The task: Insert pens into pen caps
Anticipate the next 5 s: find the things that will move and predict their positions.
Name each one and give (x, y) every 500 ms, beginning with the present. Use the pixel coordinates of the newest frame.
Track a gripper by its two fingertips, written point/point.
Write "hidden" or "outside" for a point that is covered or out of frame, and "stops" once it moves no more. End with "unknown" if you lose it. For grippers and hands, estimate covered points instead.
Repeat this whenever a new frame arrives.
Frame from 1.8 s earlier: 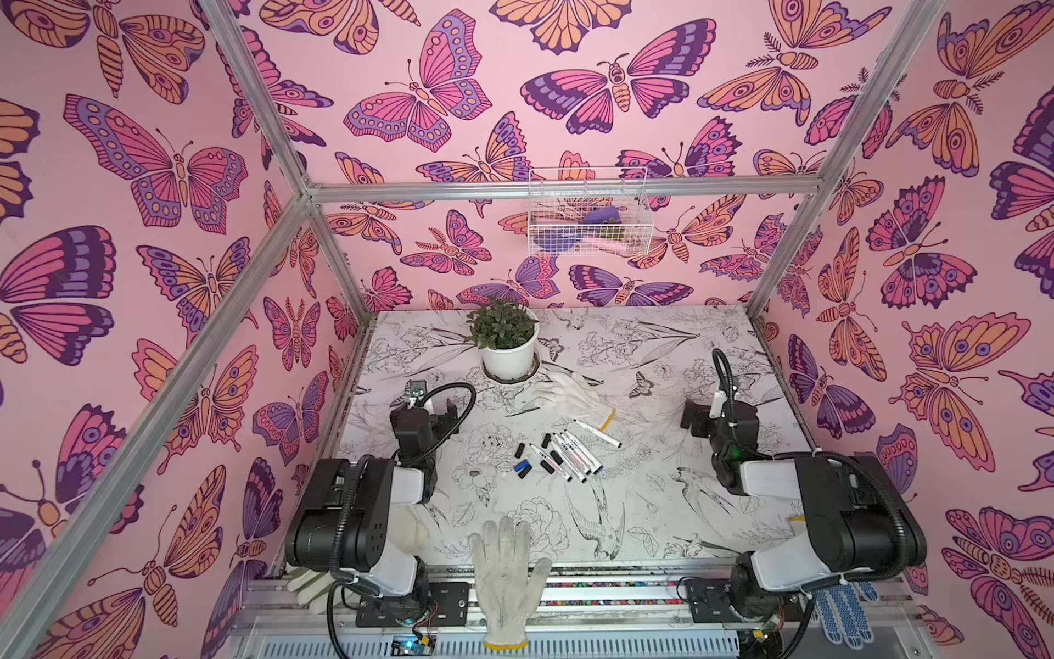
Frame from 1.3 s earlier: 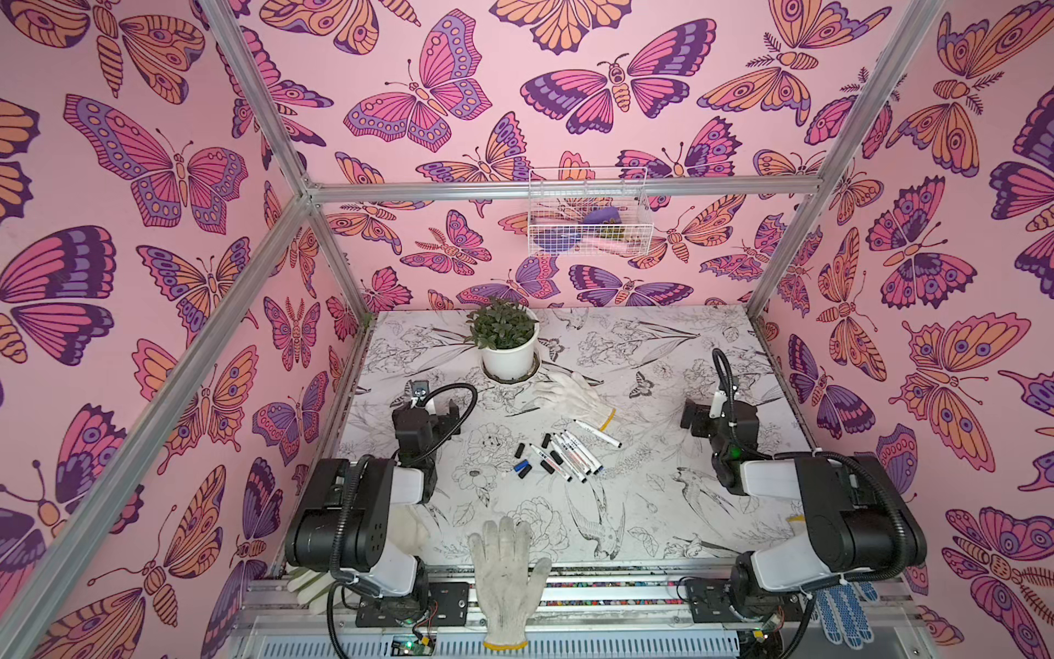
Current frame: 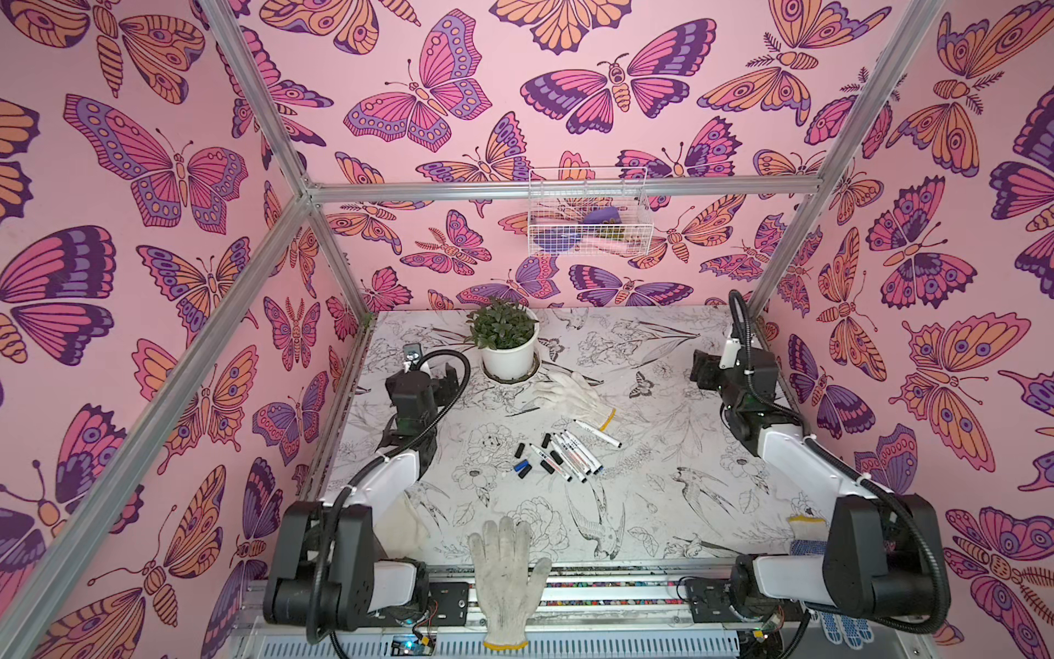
white pen with black tip: (598, 433) (598, 433) (598, 433) (598, 433) (598, 433) (598, 433) (598, 433) (594, 436) (588, 405) (581, 379) (573, 374)
robot's left gripper: (406, 373)/(448, 367) (497, 419)/(538, 423) (562, 422)/(600, 436) (502, 431)/(543, 430) (480, 432)/(521, 423) (484, 433)/(524, 425) (485, 434)/(525, 426) (485, 433)/(525, 425) (499, 425)/(539, 425) (535, 413)/(567, 424) (561, 387)/(582, 395)
robot's right gripper: (696, 352)/(730, 356) (680, 368)/(713, 375) (651, 378)/(683, 379) (600, 422)/(622, 414) (588, 440)/(602, 434) (590, 438)/(602, 432) (587, 435)/(602, 427) (589, 437)/(595, 433) (585, 419)/(589, 417) (566, 375)/(569, 375) (561, 370)/(564, 370)

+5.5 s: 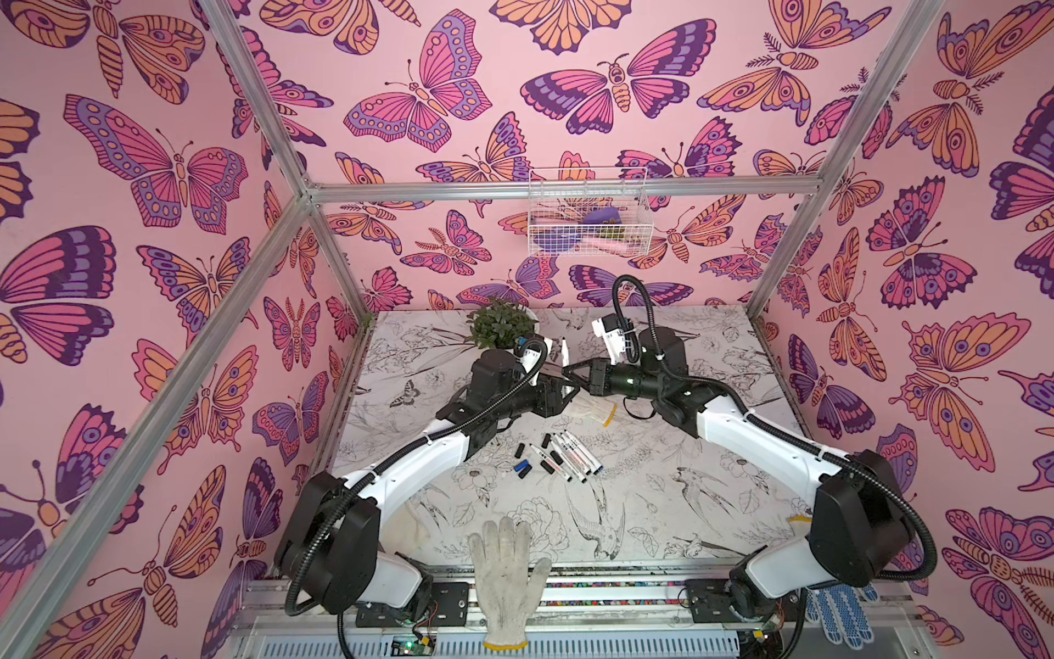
white pen with black tip: (565, 369) (564, 369) (534, 391) (516, 416) (525, 410) (534, 405) (542, 397) (543, 393) stops
robot's left gripper: (564, 382)/(580, 387) (576, 383)/(578, 384) (544, 404)/(548, 405) (517, 432)/(521, 433) (536, 425)/(541, 426) (531, 420)/(550, 426) (528, 409)/(549, 416) (544, 400)/(556, 404) stops
robot's right gripper: (563, 371)/(565, 371) (564, 369)/(567, 369) (573, 379)/(585, 377) (545, 401)/(555, 397) (524, 405)/(531, 401) (527, 400)/(530, 399) (541, 387)/(543, 386) (541, 386)/(544, 385) stops

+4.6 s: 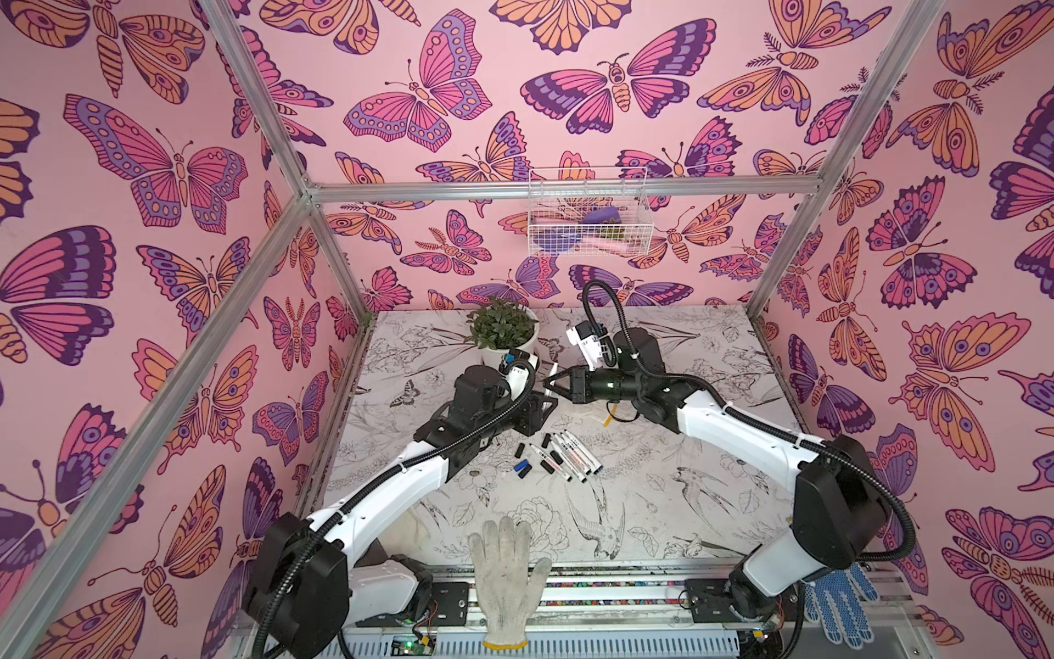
white pen with black tip: (543, 390) (546, 388) (547, 387) (526, 393) (484, 407) (478, 410) (478, 410) (479, 409) (479, 409) (489, 410) (506, 413)
black pen cap: (545, 440) (545, 440) (545, 440) (545, 440) (545, 440) hidden hidden hidden hidden hidden (562, 371)
robot's left gripper: (543, 396)/(557, 402) (548, 394)/(560, 400) (552, 396)/(558, 399) (542, 398)/(546, 399) (488, 417)/(493, 416) (484, 417)/(489, 416) (485, 417)/(489, 416) (485, 417)/(490, 416) (485, 417)/(490, 416) (490, 415)/(495, 415) (512, 424)/(516, 425)
robot's right gripper: (544, 382)/(547, 382) (546, 379)/(549, 378) (546, 379)/(549, 379) (549, 380)/(558, 378) (538, 412)/(551, 407) (536, 447)/(549, 442) (538, 452)/(550, 447) (538, 443)/(552, 440) (541, 440)/(552, 437) (545, 440)/(549, 438) (560, 377)/(563, 377)

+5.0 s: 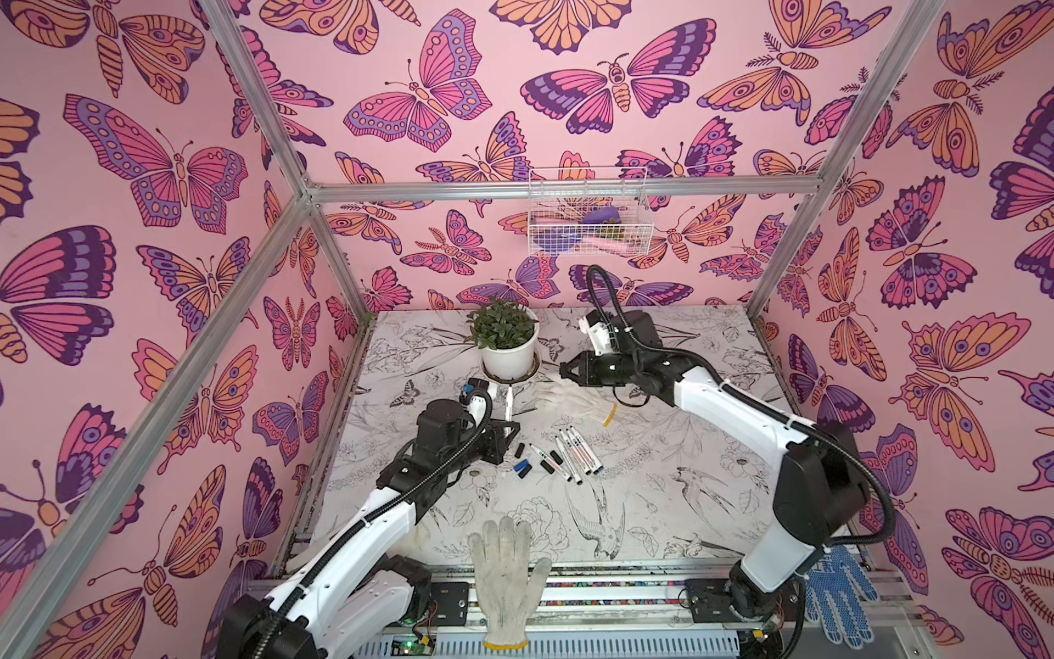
white pen with black tip: (507, 414) (526, 416) (532, 411) (535, 405) (542, 395) (547, 386) (555, 409) (556, 414) (560, 404) (563, 390) (562, 388)
black pen cap: (562, 371) (540, 368) (535, 376) (537, 372) (542, 364) (545, 356) (555, 382) (556, 388) (558, 377) (559, 362) (559, 360)
robot's left gripper: (514, 425)/(518, 427) (534, 431)/(538, 432) (536, 421)/(540, 422) (539, 414)/(543, 415) (549, 401)/(553, 401) (556, 391)/(559, 391) (564, 413)/(568, 414) (564, 419)/(569, 420) (561, 422)/(566, 423) (567, 378)/(571, 379) (571, 396)/(575, 397)
robot's right gripper: (559, 371)/(562, 371) (538, 364)/(539, 364) (532, 376)/(534, 377) (532, 374)/(534, 374) (538, 364)/(540, 364) (542, 358)/(544, 357) (552, 386)/(554, 384) (556, 392)/(558, 391) (555, 397)/(557, 396) (564, 452)/(564, 452) (607, 398)/(617, 398)

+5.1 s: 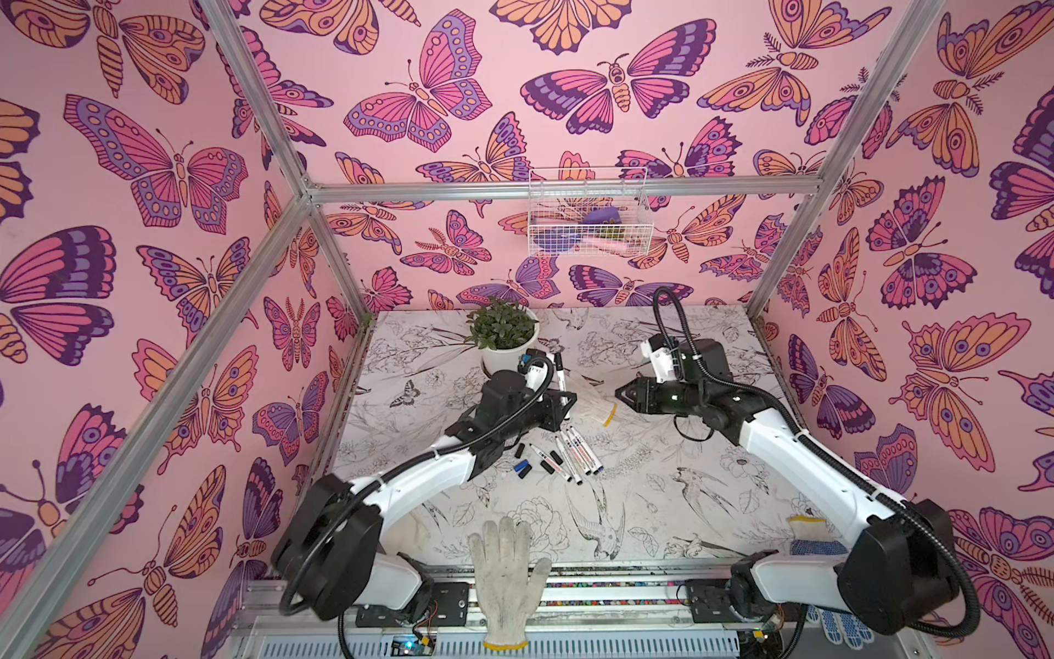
white pen with black tip: (562, 389) (569, 401) (573, 407) (573, 407) (573, 407) (573, 407) (573, 407) (573, 407) (573, 407) hidden hidden
black pen cap: (558, 361) hidden hidden (576, 389) (576, 389) (576, 389) (576, 389) hidden (576, 389) hidden hidden
white pen with blue tip: (586, 448) (586, 448) (586, 448) (586, 448) (586, 448) (586, 448) (586, 448) (585, 439) (579, 411) (569, 399) (564, 392)
robot's left gripper: (572, 396)/(576, 397) (584, 405)/(589, 405) (573, 405)/(591, 407) (541, 408)/(564, 412) (534, 469)/(554, 474) (528, 462)/(549, 467) (516, 454)/(539, 457) (517, 453)/(539, 456) (536, 443)/(558, 448) (553, 411)/(573, 420) (568, 402)/(581, 407)
robot's right gripper: (615, 392)/(626, 393) (623, 386)/(632, 388) (625, 389)/(634, 391) (615, 397)/(624, 397) (589, 427)/(597, 426) (582, 439)/(589, 437) (582, 445)/(590, 443) (585, 445)/(589, 443) (583, 409)/(587, 408) (558, 389)/(561, 389) (560, 389)/(563, 389)

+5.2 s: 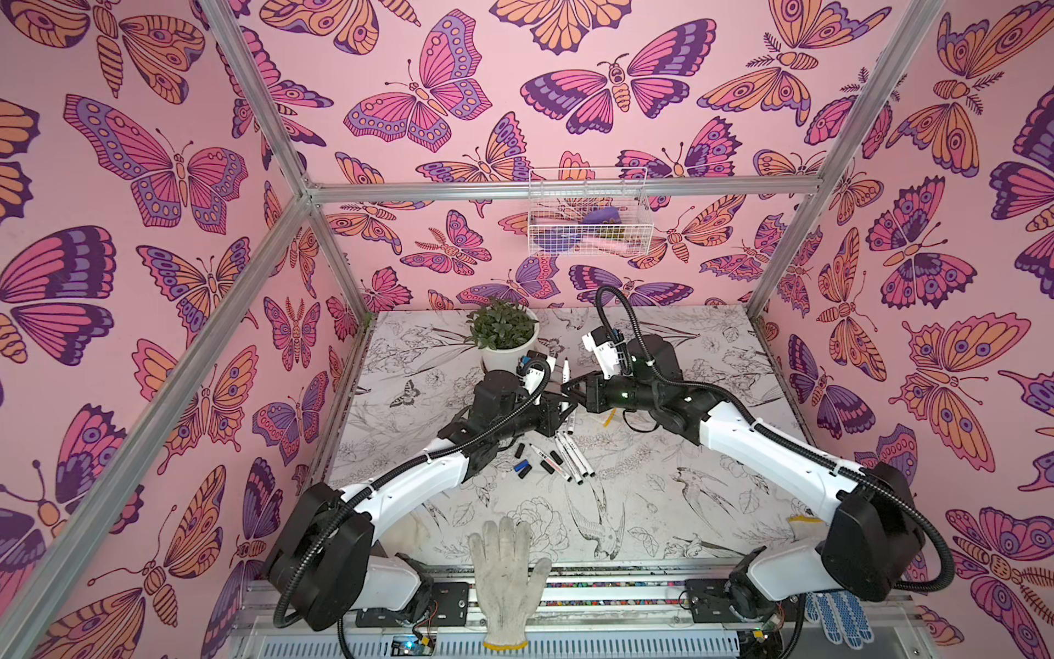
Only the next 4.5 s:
blue pen cap: (520, 466) (520, 466) (520, 466) hidden hidden hidden hidden hidden (591, 410) hidden
slim black pen cap: (525, 471) hidden hidden hidden hidden hidden (533, 475) (540, 480) (549, 485) (561, 490)
robot's left gripper: (573, 401)/(578, 403) (527, 405)/(531, 405) (460, 431)/(465, 429) (455, 435)/(460, 433) (449, 438)/(454, 436) (452, 437)/(457, 435) (472, 439)/(477, 437) (481, 431)/(486, 430) stops
robot's right gripper: (562, 388)/(565, 387) (555, 410)/(566, 404) (518, 481)/(532, 465) (514, 476)/(531, 459) (514, 472)/(528, 457) (518, 468)/(527, 458) (553, 414)/(564, 407) (581, 409)/(593, 402) (579, 407)/(599, 401) (584, 413)/(600, 422)

